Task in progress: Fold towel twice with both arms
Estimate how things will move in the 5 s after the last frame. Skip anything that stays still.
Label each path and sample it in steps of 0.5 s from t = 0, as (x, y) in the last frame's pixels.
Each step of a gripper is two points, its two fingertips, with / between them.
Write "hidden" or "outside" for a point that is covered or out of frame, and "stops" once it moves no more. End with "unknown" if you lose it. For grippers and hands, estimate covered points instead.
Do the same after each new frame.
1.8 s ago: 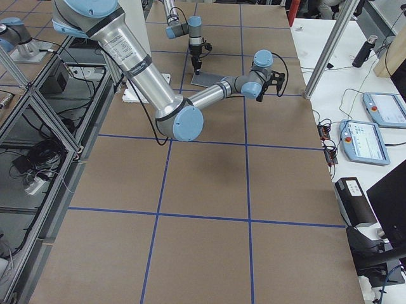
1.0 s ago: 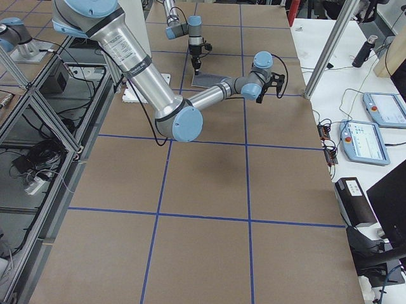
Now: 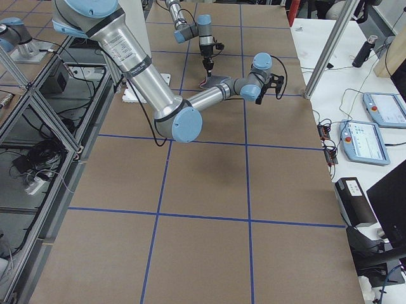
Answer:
grey and pink towel: (222, 83) (225, 83) (227, 83) (229, 83) (231, 83) (233, 83) (235, 84) stops
robot's left gripper: (209, 76)/(209, 76) (219, 74)/(219, 74) (222, 72)/(222, 72) (228, 74)/(228, 74) (234, 74)/(234, 74) (238, 78)/(238, 78) (241, 79)/(241, 79) (243, 82)/(243, 82) (242, 80)/(247, 81) (241, 80)/(250, 82) (243, 83)/(253, 85)

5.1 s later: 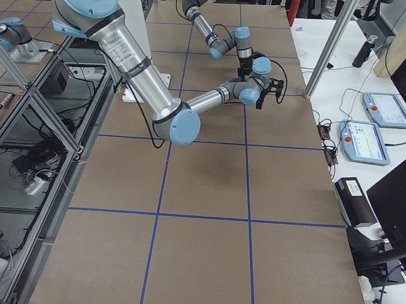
robot's left gripper: (244, 84)/(253, 86) (247, 85)/(256, 87) (248, 85)/(257, 87) (249, 85)/(259, 87) (250, 86)/(260, 88) (258, 78)/(268, 79) (269, 53)/(277, 58) (274, 26)/(277, 36) (270, 9)/(269, 18) (259, 7)/(258, 14) (249, 9)/(248, 16)
robot's right gripper: (264, 93)/(260, 107) (264, 94)/(260, 108) (265, 94)/(261, 108) (266, 94)/(262, 108) (269, 94)/(265, 108) (277, 99)/(274, 114) (283, 123)/(284, 138) (280, 162)/(286, 179) (264, 186)/(272, 206) (249, 198)/(256, 220) (234, 204)/(238, 226)

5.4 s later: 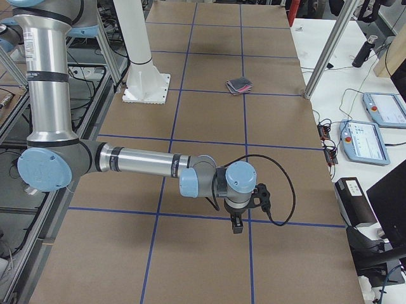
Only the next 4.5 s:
robot's left gripper: outside/(243, 3) outside outside outside stops
robot's right gripper: (231, 204)/(235, 227) (232, 204)/(235, 227) (231, 202)/(234, 225) (230, 202)/(233, 225) (228, 204)/(230, 227) (230, 196)/(229, 220) (224, 188)/(223, 211) stops

